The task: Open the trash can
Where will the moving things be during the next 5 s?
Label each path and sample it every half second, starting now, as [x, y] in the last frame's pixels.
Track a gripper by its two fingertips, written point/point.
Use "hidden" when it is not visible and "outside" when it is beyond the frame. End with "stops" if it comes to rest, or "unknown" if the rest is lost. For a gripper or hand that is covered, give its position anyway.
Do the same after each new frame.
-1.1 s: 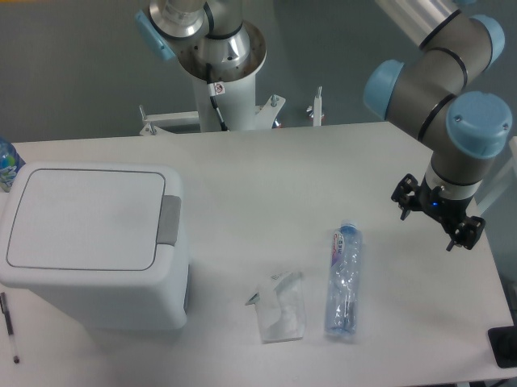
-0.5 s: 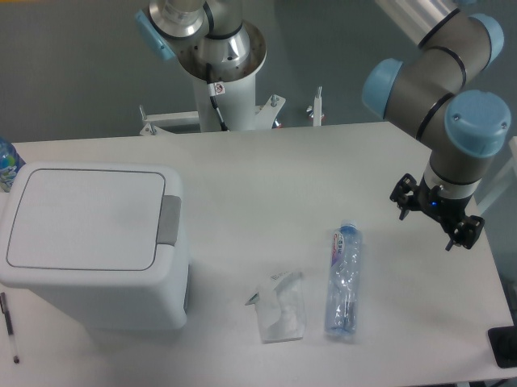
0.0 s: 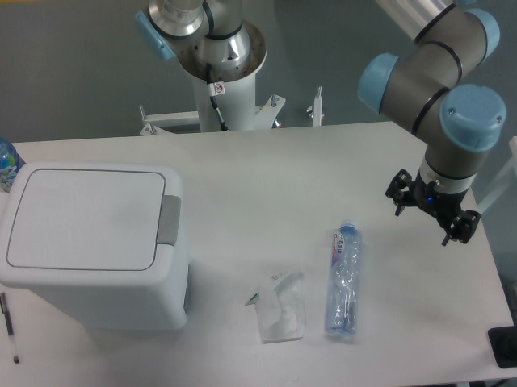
white trash can lid: [86, 219] [86, 219] [86, 219] [86, 219] [86, 219] [86, 219] [86, 219] [86, 219] [86, 219] [65, 208] [28, 188]
gripper: [444, 239]/[402, 211] [441, 241]/[397, 215] [427, 245]/[376, 231] [380, 240]/[329, 226] [326, 232]/[273, 218] [281, 231]/[226, 218] [241, 230]/[184, 214] [228, 231]/[171, 214] [230, 232]/[173, 216] stops

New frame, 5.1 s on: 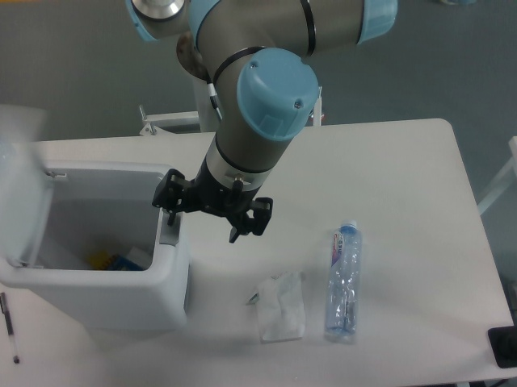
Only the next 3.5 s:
white trash can lid: [19, 184] [11, 190] stops
gripper: [232, 236]/[176, 220] [232, 236]/[176, 220] [265, 225]/[207, 211] [338, 241]/[281, 227] [412, 262]/[360, 241] [427, 258]/[377, 235] [427, 255]/[380, 228] [444, 252]/[398, 224]

